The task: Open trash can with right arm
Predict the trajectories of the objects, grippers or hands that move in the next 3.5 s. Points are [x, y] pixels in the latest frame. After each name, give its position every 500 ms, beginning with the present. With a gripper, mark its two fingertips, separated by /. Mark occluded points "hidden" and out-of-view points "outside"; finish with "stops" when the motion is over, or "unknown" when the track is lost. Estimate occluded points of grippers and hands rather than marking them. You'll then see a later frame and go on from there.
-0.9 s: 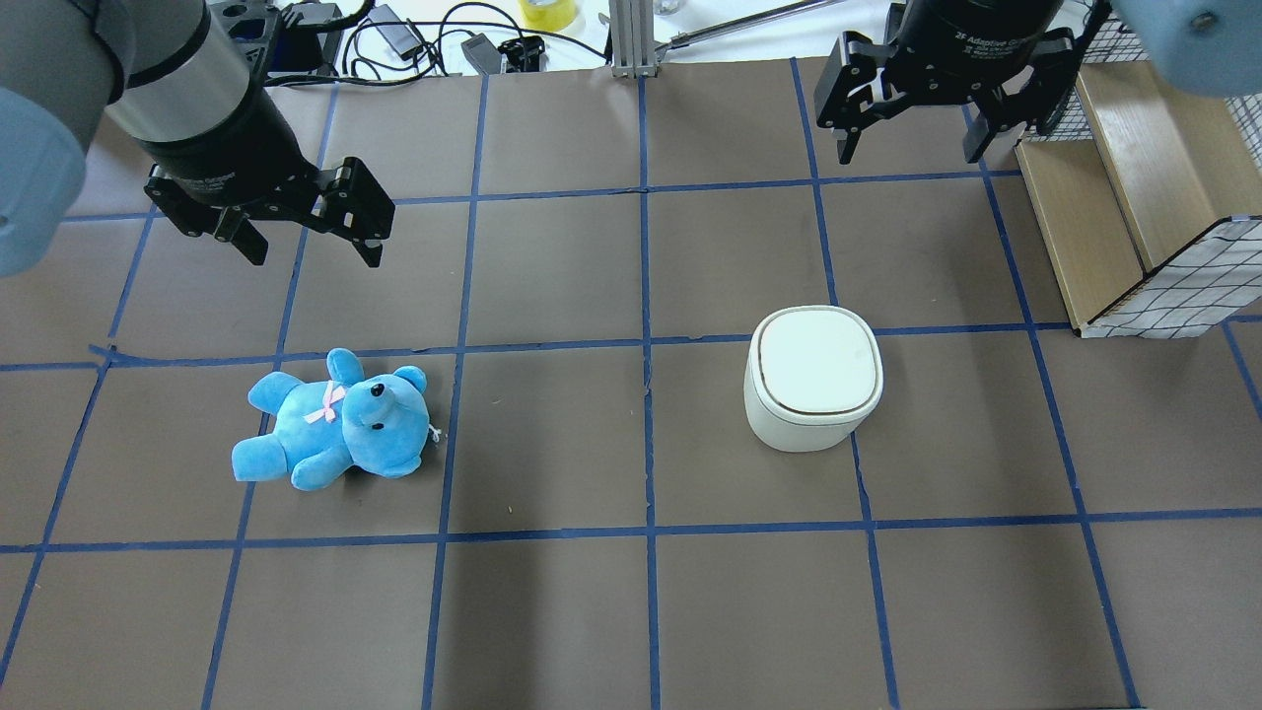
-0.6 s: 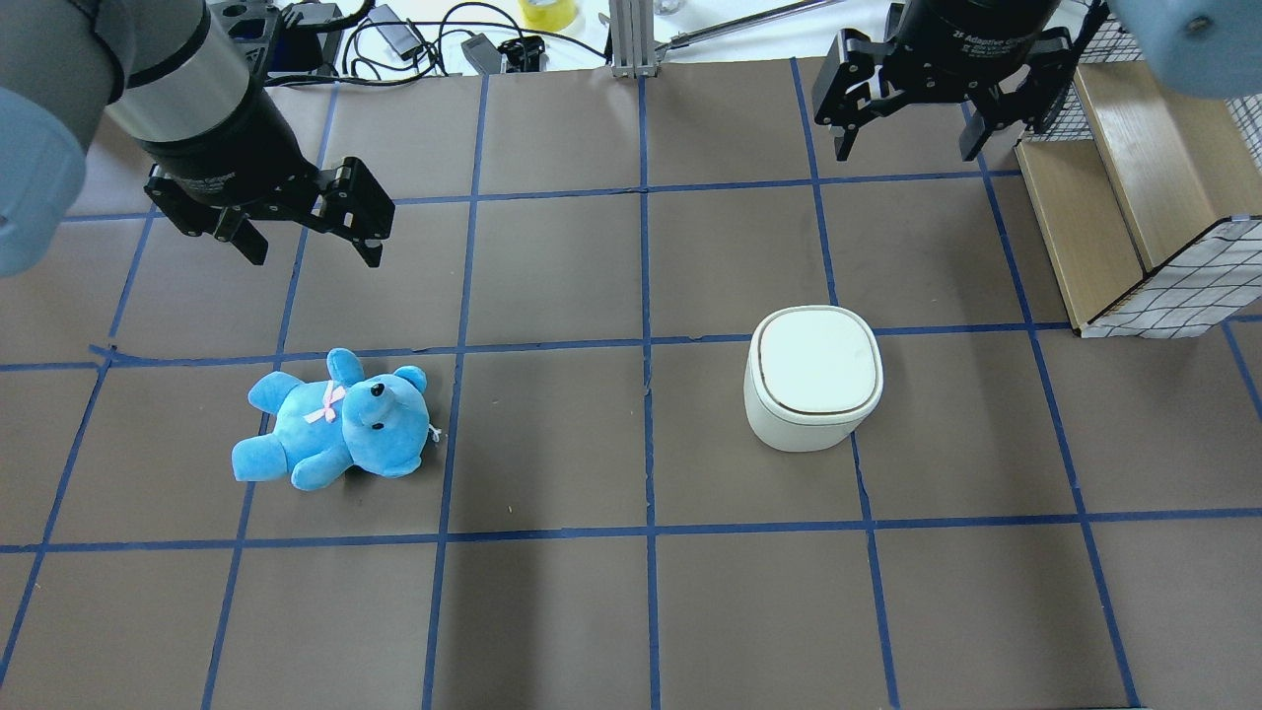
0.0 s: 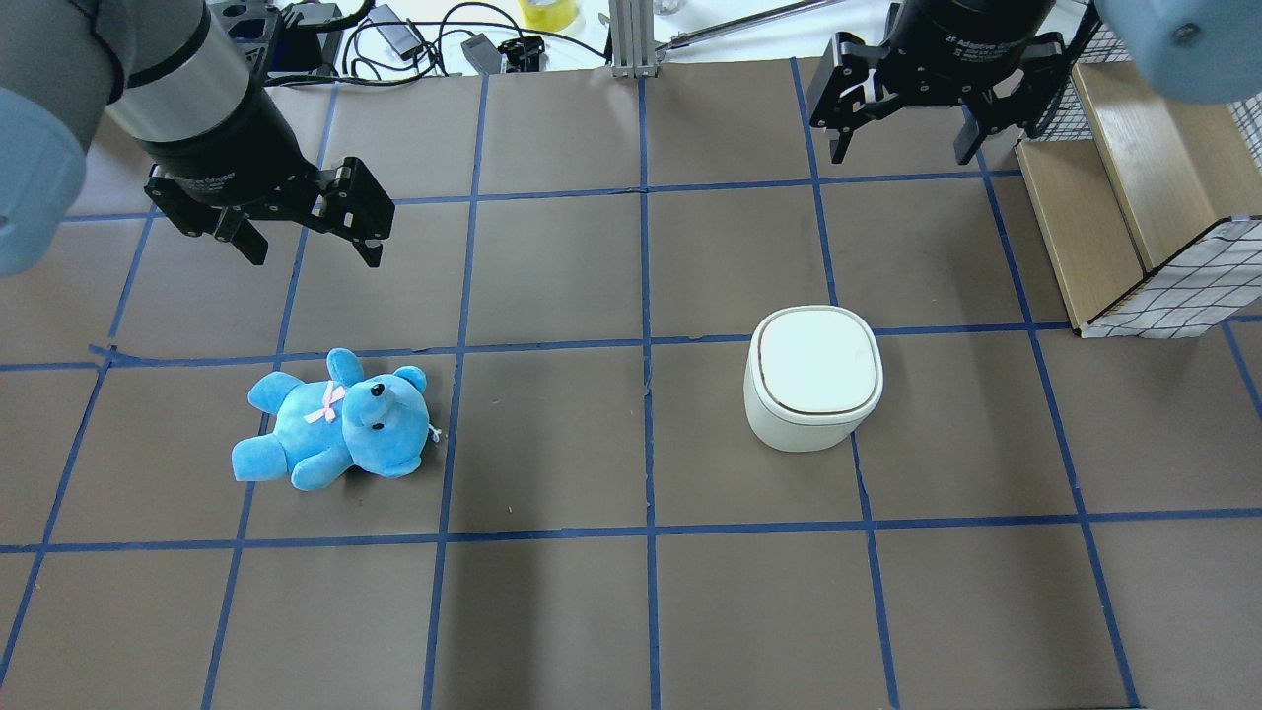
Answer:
robot's right gripper: [840, 155]/[956, 157] [839, 181]/[949, 182] [862, 239]/[892, 240] [859, 322]/[859, 322] [848, 347]/[848, 347] [843, 366]/[843, 366] [845, 304]/[866, 304] [831, 174]/[932, 175]

